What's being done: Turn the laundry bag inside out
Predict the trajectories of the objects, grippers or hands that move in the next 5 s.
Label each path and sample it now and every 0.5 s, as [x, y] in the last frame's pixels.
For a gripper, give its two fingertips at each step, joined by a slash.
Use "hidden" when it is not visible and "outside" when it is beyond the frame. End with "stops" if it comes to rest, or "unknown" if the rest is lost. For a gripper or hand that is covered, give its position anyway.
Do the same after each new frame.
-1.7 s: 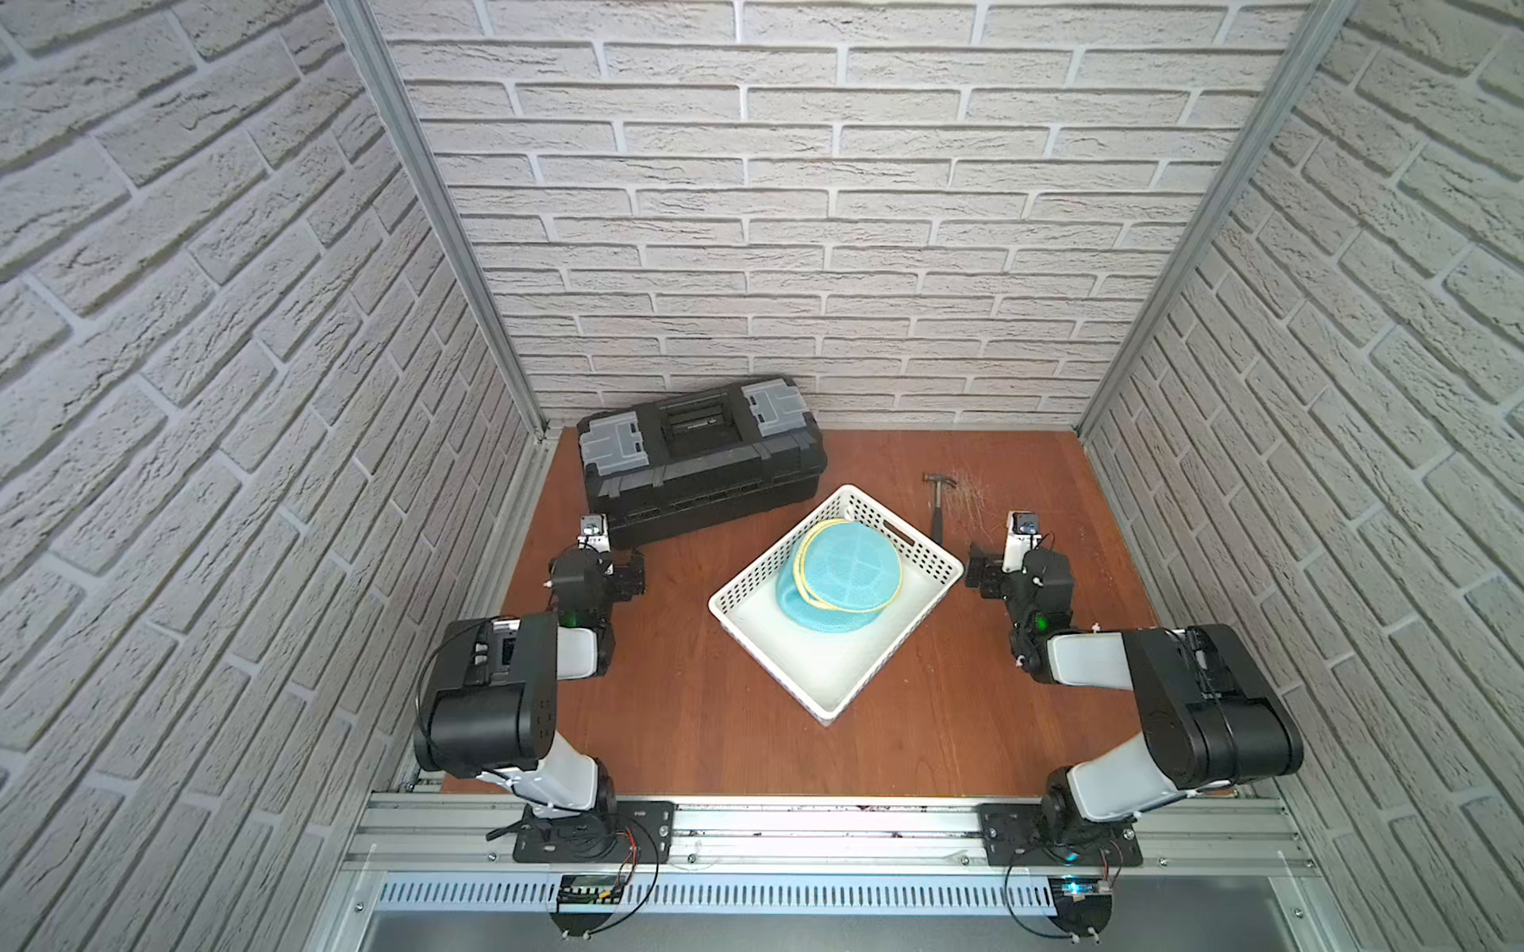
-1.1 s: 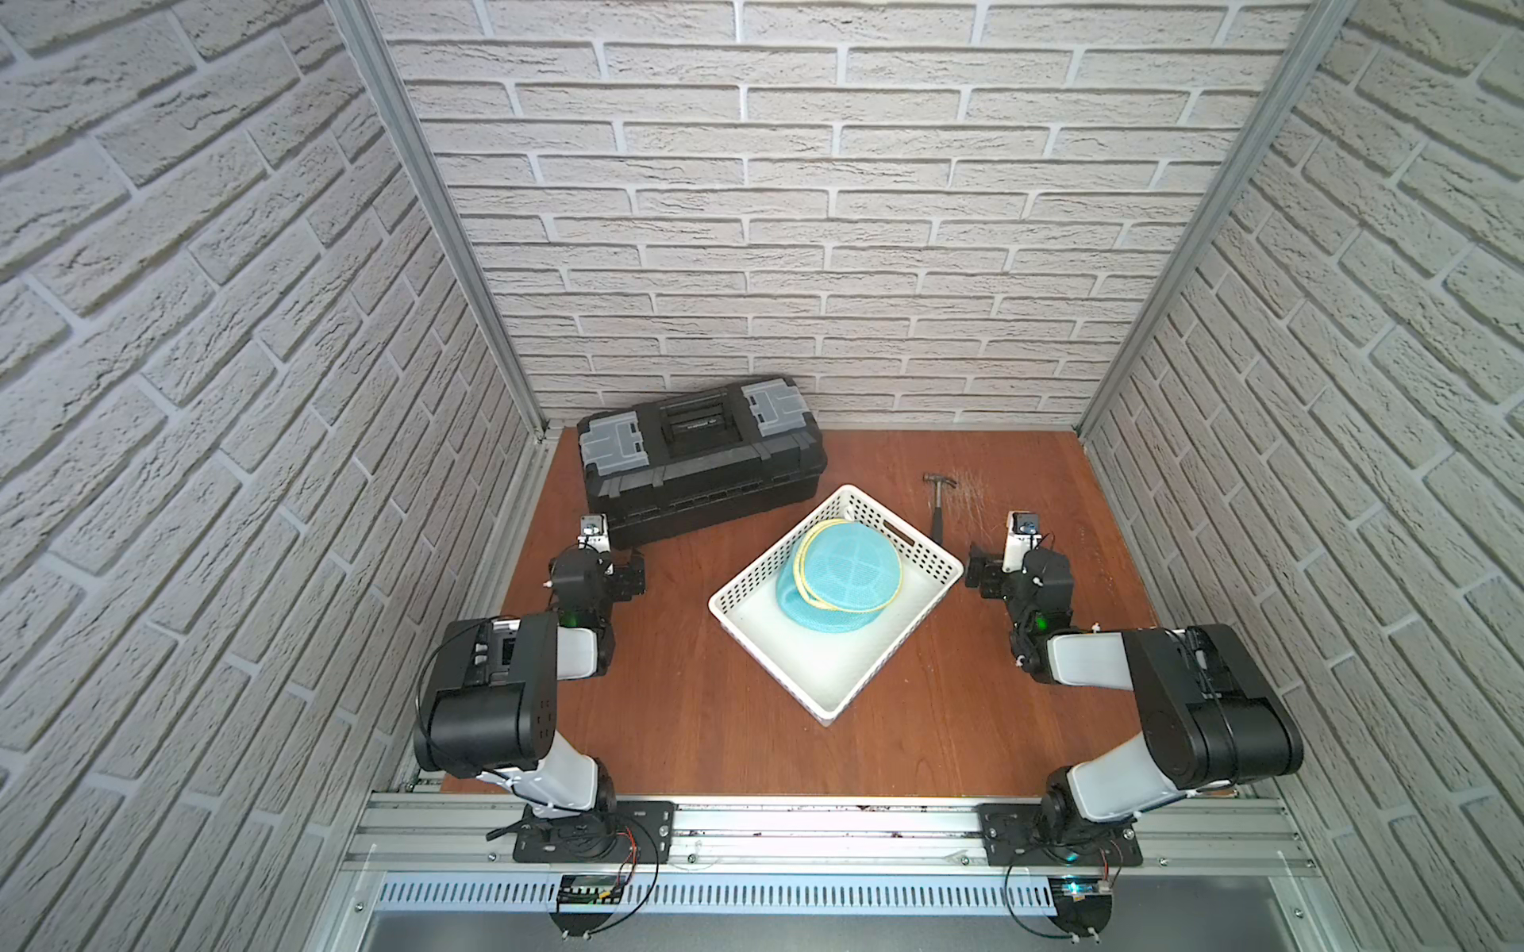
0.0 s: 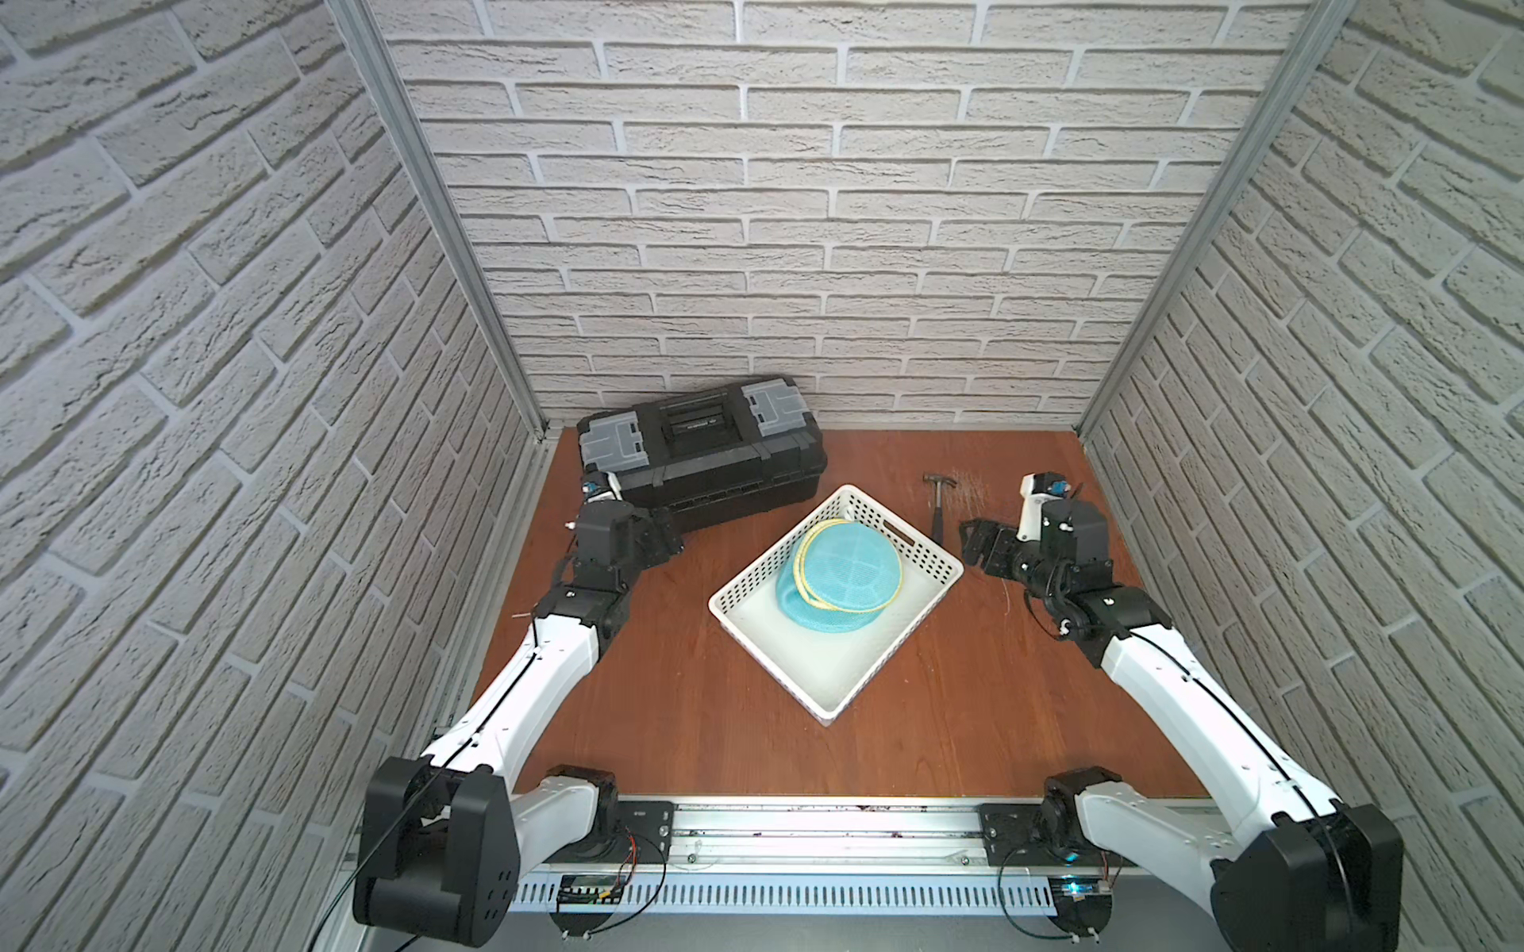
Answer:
robot's left gripper: [620, 532]/[668, 509] [755, 557]/[785, 545] [780, 567]/[801, 558] [792, 569]/[802, 565] [810, 561]/[810, 561] [823, 526]/[823, 526] [826, 524]/[826, 524] [826, 524]/[826, 524] [820, 522]/[820, 522] [802, 555]/[829, 546] [768, 583]/[811, 570]
robot's right gripper: [961, 526]/[1012, 539] [903, 561]/[952, 563] [907, 554]/[959, 560] [908, 552]/[960, 559] [903, 556]/[954, 559] [842, 580]/[885, 553] [823, 601]/[868, 571] [865, 596]/[884, 584] [893, 555]/[895, 554] [876, 561]/[879, 560] [871, 565]/[874, 564]

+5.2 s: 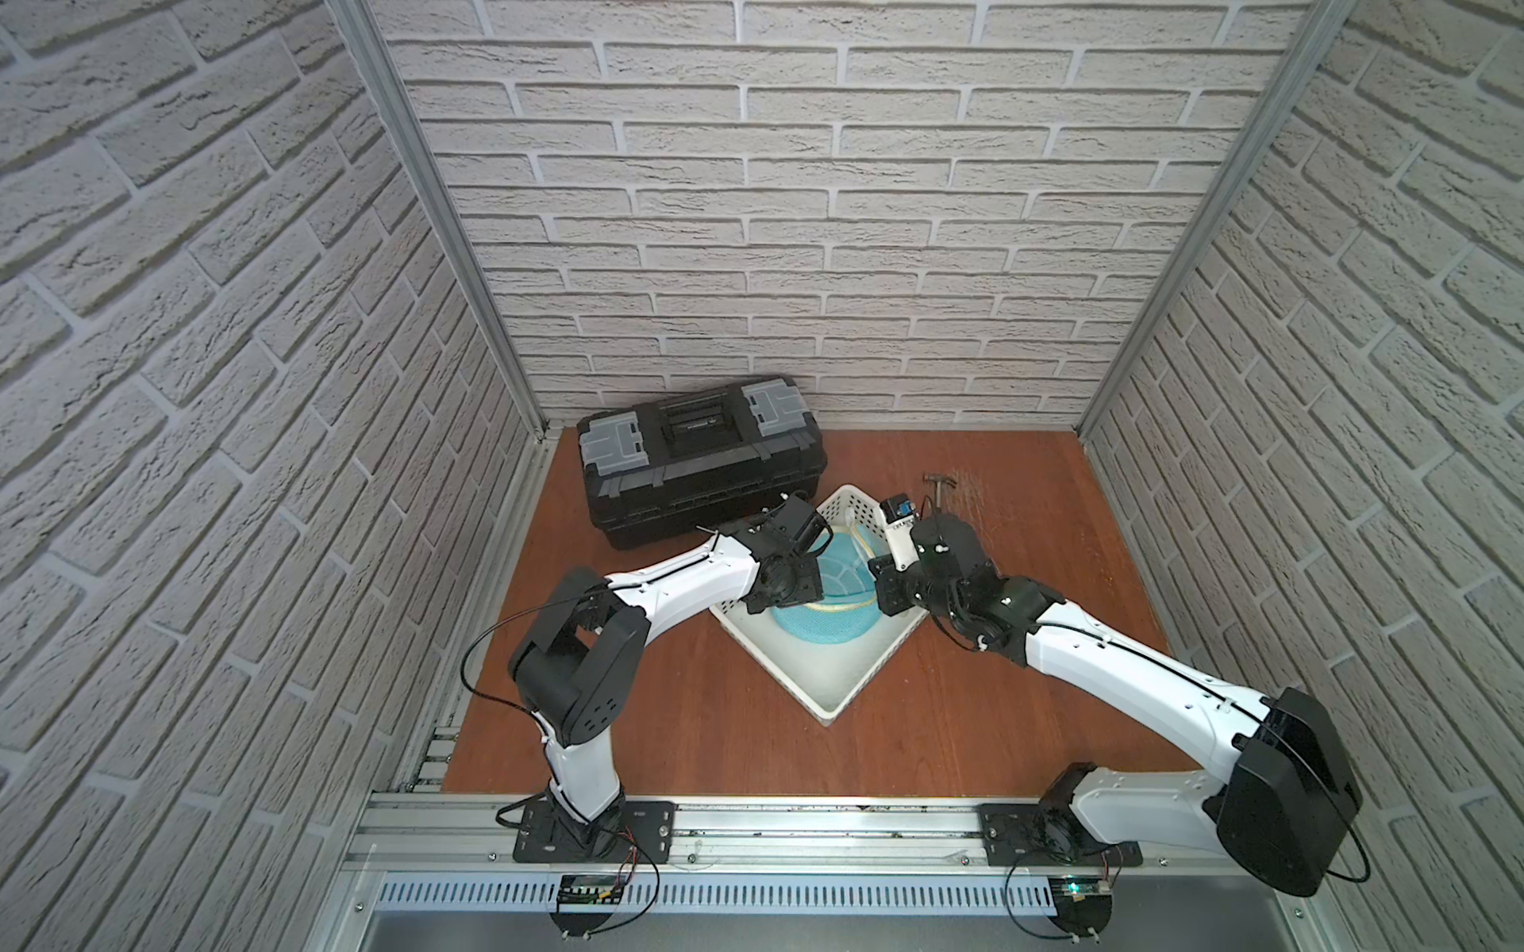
teal mesh laundry bag with yellow trim: [829, 585] [838, 554] [847, 522] [837, 517] [812, 538] [801, 537] [805, 535] [809, 532] [818, 539] [835, 560] [787, 537]
robot's left gripper: [774, 600]/[813, 587] [798, 576]/[798, 576] [791, 495]/[791, 495] [791, 481]/[791, 481] [789, 495]/[789, 495] [784, 494]/[784, 494] [781, 492]/[782, 492] [775, 496]/[776, 496] [756, 503]/[756, 503] [764, 487]/[765, 487] [759, 471]/[760, 471]
robot's right gripper: [869, 566]/[872, 565] [887, 555]/[890, 555] [941, 513]/[944, 514] [928, 515]/[945, 520] [930, 490]/[982, 488] [808, 591]/[848, 549] [818, 625]/[864, 589] [852, 562]/[854, 560] [867, 581]/[868, 580] [888, 594]/[887, 591] [911, 567]/[934, 542]

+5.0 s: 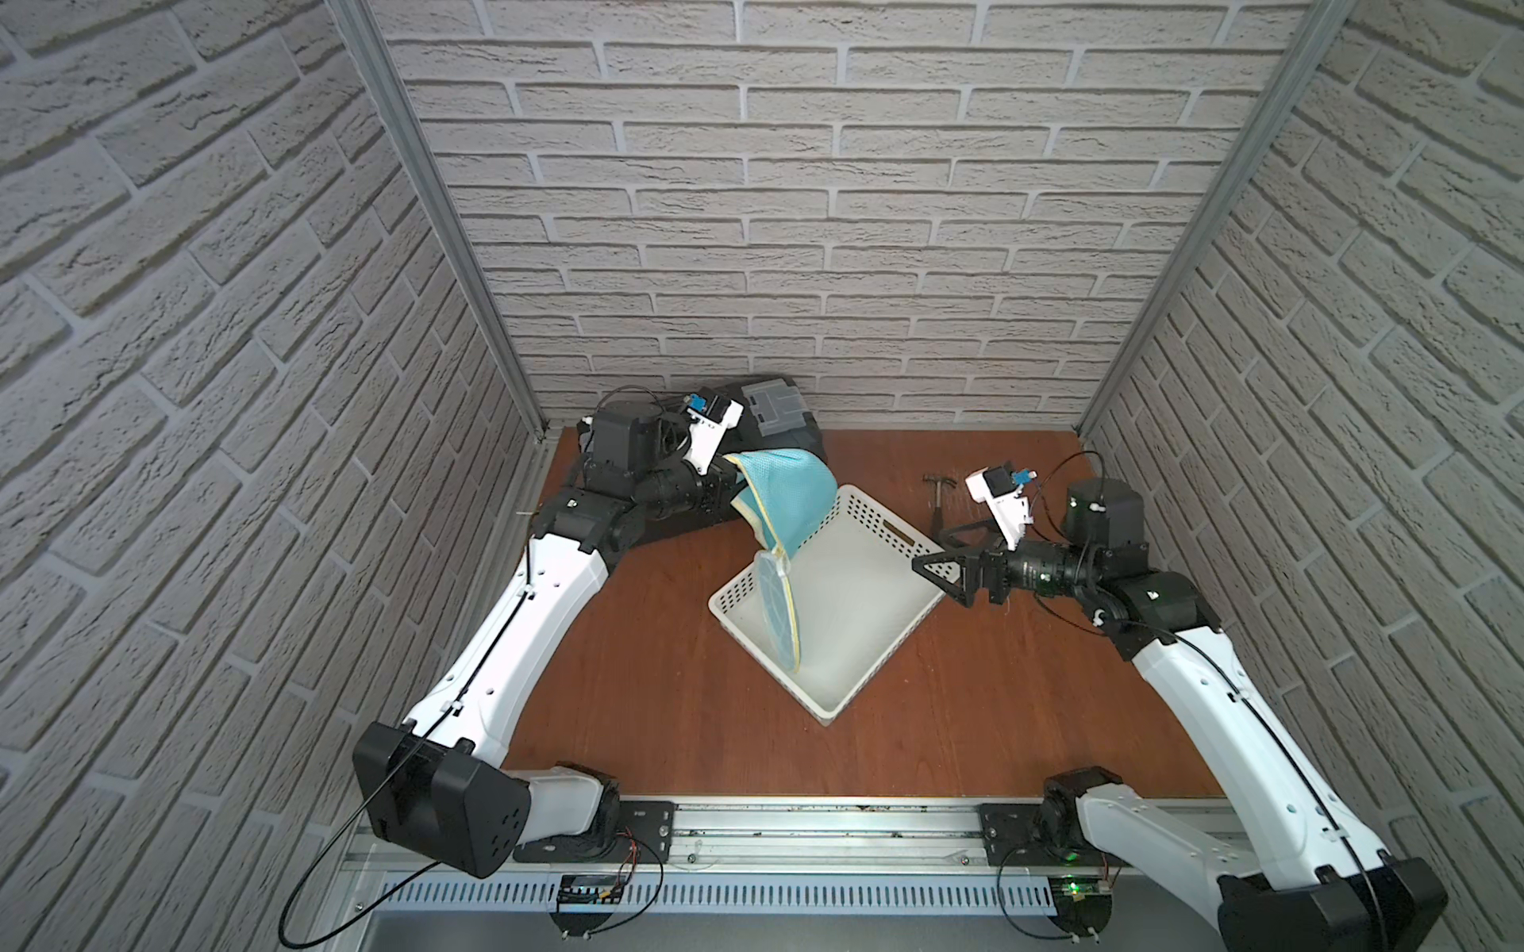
teal mesh laundry bag with yellow trim: [783, 535] [781, 524] [795, 531] [800, 528] [805, 509] [822, 524] [828, 522] [835, 509] [868, 489] [879, 485] [896, 482]
robot's left gripper: [757, 470]/[757, 470] [756, 460]/[757, 460] [762, 467]/[762, 467] [768, 469]/[768, 469] [741, 479]/[789, 484] [729, 497]/[784, 492] [761, 486]/[784, 481] [799, 482]/[799, 482] [848, 470]/[848, 470] [847, 473]/[847, 473] [863, 479]/[864, 479]
robot's right gripper: [912, 565]/[939, 538] [806, 580]/[852, 533] [772, 529]/[826, 494] [781, 495]/[816, 476] [820, 481]/[822, 480] [826, 485]/[828, 485] [844, 484]/[846, 483] [851, 483]/[853, 482] [882, 443]/[883, 443] [892, 446]/[893, 446] [912, 434]/[913, 434]

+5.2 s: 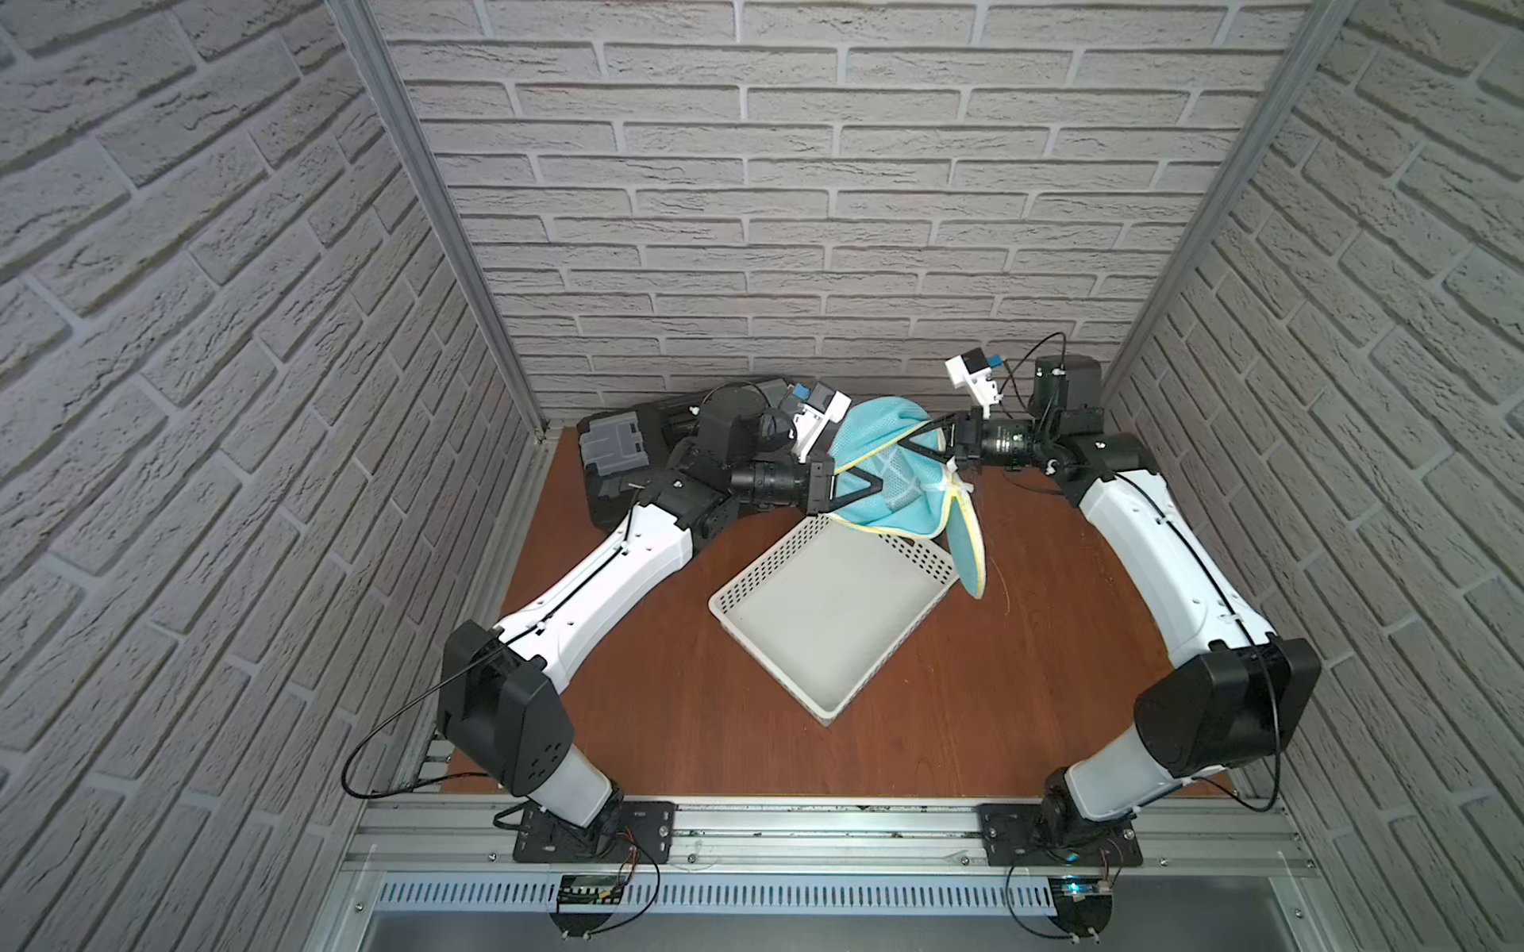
teal mesh laundry bag with yellow trim: [903, 481] [881, 512] [864, 486] [871, 457] [862, 454] [860, 429] [861, 434] [865, 485] [869, 535] [864, 553] [861, 556]
robot's left gripper: [879, 484]/[879, 484] [919, 480]/[919, 480] [887, 470]/[887, 470] [859, 431]/[859, 431] [850, 427]/[850, 427] [829, 425]/[829, 425] [823, 420]/[823, 420] [807, 459]/[844, 454] [805, 462]/[851, 500] [831, 481]/[854, 522] [819, 478]/[826, 487]
robot's right gripper: [904, 438]/[905, 438] [835, 464]/[835, 464] [844, 462]/[849, 473] [894, 438]/[910, 447] [876, 439]/[876, 440] [911, 396]/[908, 399] [877, 430]/[877, 431] [877, 486]/[879, 487] [880, 513]/[882, 513] [883, 526]/[885, 527] [884, 533]/[886, 533]

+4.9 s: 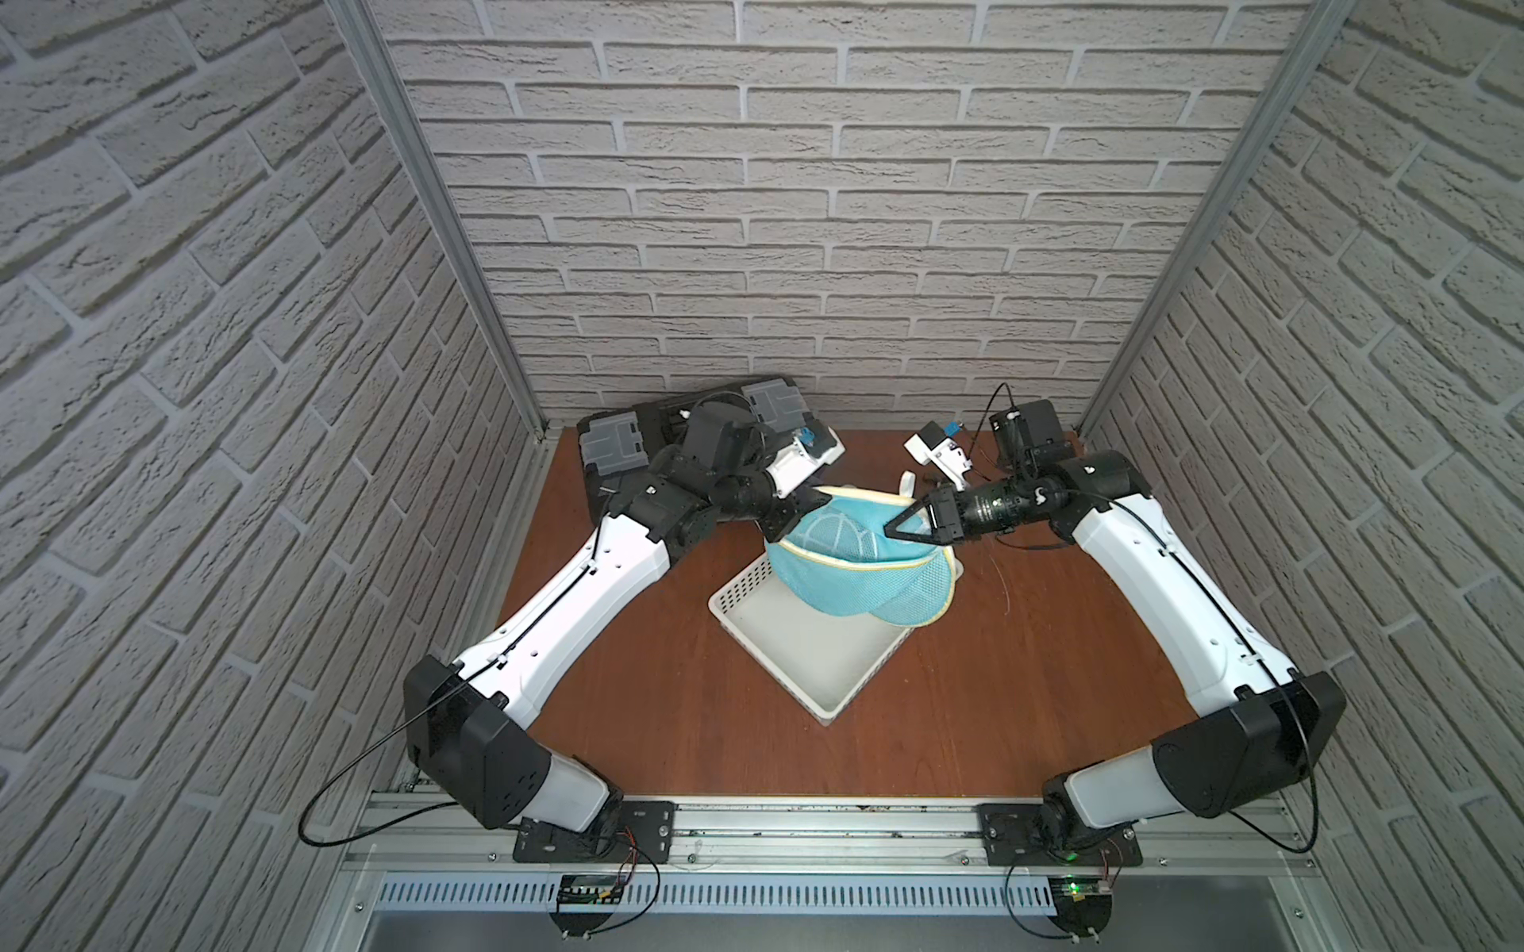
teal mesh laundry bag with yellow trim: [862, 557] [857, 555] [867, 538] [874, 533] [881, 528] [888, 524] [887, 511] [885, 498] [883, 486] [881, 478] [881, 457]
robot's left gripper: [823, 484]/[830, 495] [837, 478]/[837, 479] [836, 475]/[850, 485] [803, 437]/[845, 476] [806, 427]/[861, 475] [773, 512]/[818, 478] [816, 525]/[846, 477] [823, 507]/[850, 461] [831, 513]/[859, 464] [852, 504]/[856, 495] [848, 479]/[848, 479]
robot's right gripper: [886, 533]/[888, 533] [879, 528]/[880, 528] [883, 494]/[884, 494] [888, 511]/[889, 511] [897, 511]/[900, 512] [902, 506]/[906, 506] [911, 474]/[914, 474] [918, 467]/[922, 467] [901, 475]/[905, 475] [900, 467]/[904, 467] [911, 444]/[914, 446]

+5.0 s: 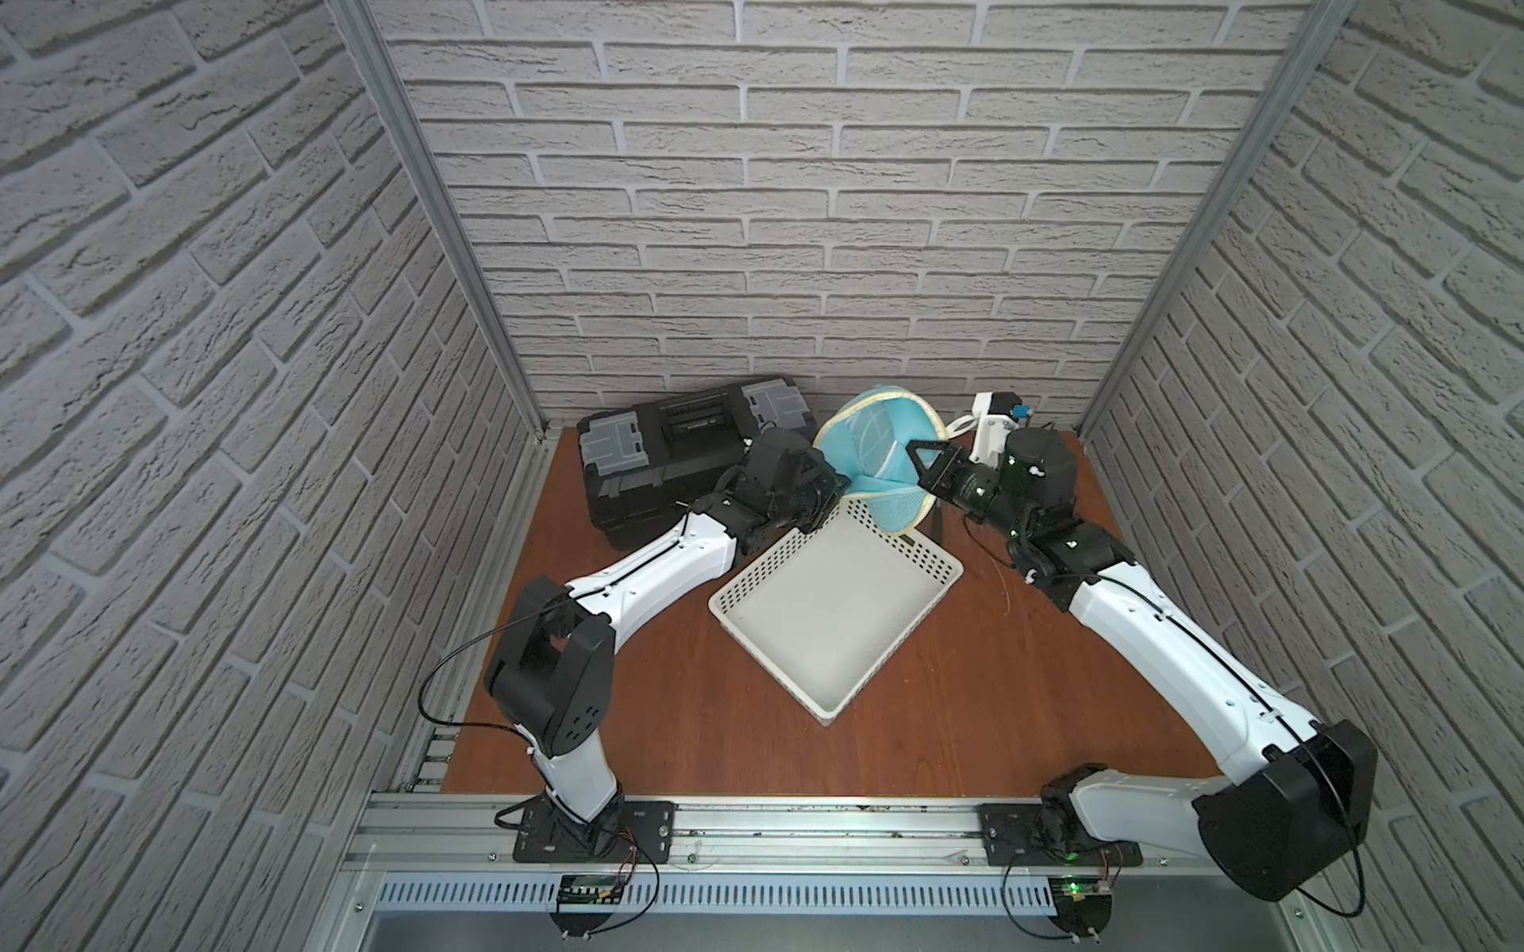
teal mesh laundry bag with yellow trim: [881, 457] [876, 453] [867, 451] [865, 458] [870, 474] [862, 474] [860, 474] [866, 481] [860, 481] [867, 484] [879, 535]
robot's left gripper: [848, 479]/[848, 479] [833, 455]/[833, 455] [824, 446]/[835, 427] [797, 465]/[832, 461] [832, 458]/[870, 474] [829, 465]/[873, 483] [830, 467]/[873, 483] [838, 474]/[871, 487] [854, 481]/[865, 483] [861, 481]/[862, 482] [834, 520]/[836, 521]
robot's right gripper: [911, 444]/[914, 446] [905, 429]/[905, 432] [894, 418]/[894, 421] [901, 443]/[903, 445] [892, 459]/[895, 461] [876, 452]/[879, 454] [874, 453]/[875, 455] [873, 460]/[875, 462] [870, 459]/[872, 462] [871, 463]/[880, 471] [904, 472]/[935, 466]

